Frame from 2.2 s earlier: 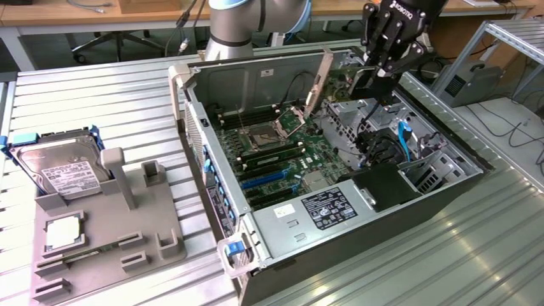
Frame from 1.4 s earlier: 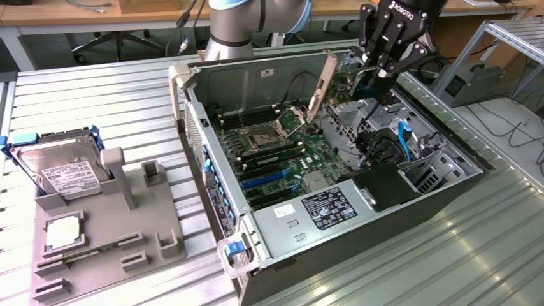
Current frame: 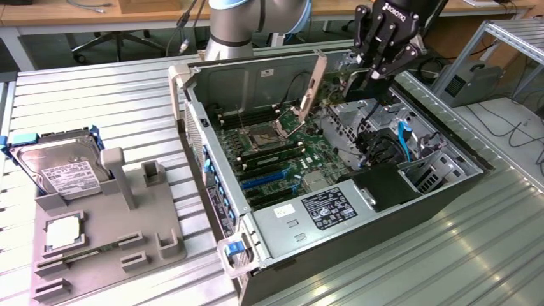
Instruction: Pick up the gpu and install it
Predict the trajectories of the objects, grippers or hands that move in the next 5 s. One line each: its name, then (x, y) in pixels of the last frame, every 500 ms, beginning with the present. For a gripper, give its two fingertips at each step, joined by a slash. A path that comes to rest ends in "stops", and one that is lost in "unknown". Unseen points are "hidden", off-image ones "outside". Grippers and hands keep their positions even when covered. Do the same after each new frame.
graphics card with metal bracket: (347, 84) (344, 85) (341, 87) (337, 89) (334, 93) (330, 96) (327, 99) (324, 103) (317, 113) (311, 122) (305, 126)
gripper: (359, 79)/(365, 85) (356, 80)/(362, 87) (353, 79)/(359, 86) (350, 83)/(356, 90) (344, 89)/(350, 96) (342, 90)/(348, 98) (340, 91)/(346, 99) (337, 96)/(342, 103) (333, 101)/(339, 108) (325, 113)/(330, 121) (308, 128)/(313, 136)

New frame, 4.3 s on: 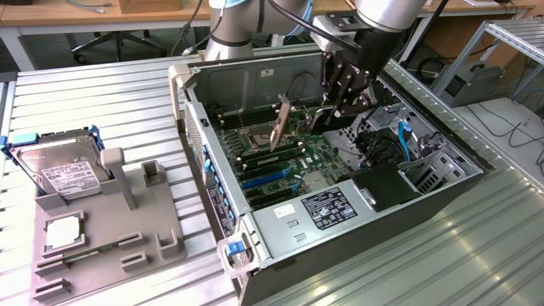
graphics card with metal bracket: (313, 120) (307, 125) (301, 129) (296, 134) (290, 139) (288, 141) (286, 144) (284, 146) (284, 146) (283, 147) (281, 149)
gripper: (330, 106)/(335, 114) (313, 123)/(318, 130) (307, 129)/(311, 137) (304, 130)/(308, 138) (303, 131)/(308, 139) (301, 134)/(306, 141) (300, 136)/(304, 144) (298, 139)/(302, 146) (297, 140)/(301, 147) (297, 140)/(301, 147) (294, 143)/(298, 150)

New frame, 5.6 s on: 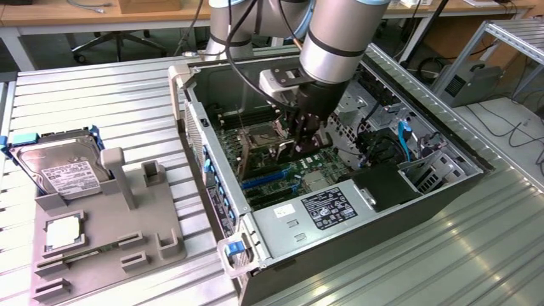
graphics card with metal bracket: (277, 152) (276, 153) (274, 154) (272, 155) (270, 156) (269, 157) stops
gripper: (291, 145)/(295, 152) (290, 145)/(294, 153) (287, 147)/(292, 155) (286, 149)/(290, 157) (284, 150)/(288, 157) stops

